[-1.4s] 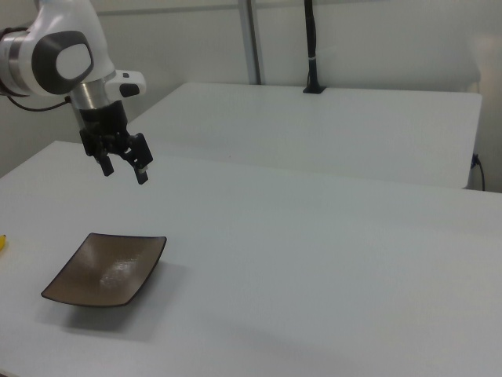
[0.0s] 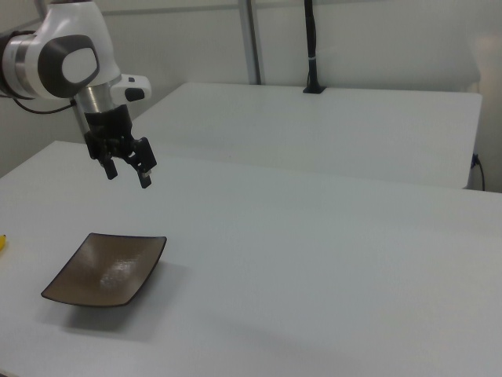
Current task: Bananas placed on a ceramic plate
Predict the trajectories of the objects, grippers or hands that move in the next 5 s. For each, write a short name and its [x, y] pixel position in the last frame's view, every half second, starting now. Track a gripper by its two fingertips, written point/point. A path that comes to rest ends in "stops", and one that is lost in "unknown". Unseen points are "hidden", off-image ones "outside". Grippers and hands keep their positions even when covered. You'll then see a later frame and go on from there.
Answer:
yellow banana: [2, 243] [2, 243] [2, 243] [2, 243] [2, 243] [2, 243] [1, 243] [1, 242] [1, 241] [1, 234] [15, 233]
gripper: [146, 185]/[116, 178] [145, 186]/[114, 179] [151, 188]/[119, 181] [135, 196]/[102, 190] [91, 206]/[60, 201] [29, 211]/[2, 202] outside outside outside outside outside

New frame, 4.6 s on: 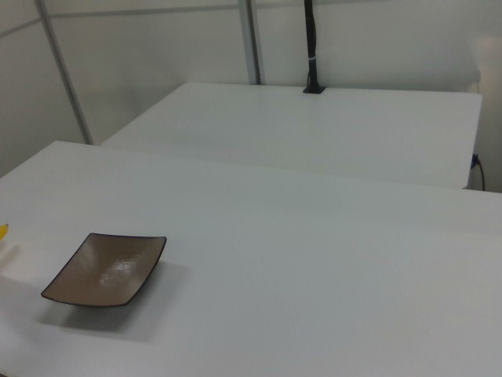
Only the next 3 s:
yellow banana: [2, 232] [19, 233] [37, 234] [65, 254] [93, 274] stops
gripper: outside [1, 250]/outside [56, 236]/[47, 236] [99, 241]/[80, 241] [115, 218]/[84, 217] [146, 188]/[117, 181] [168, 188]/[138, 178]

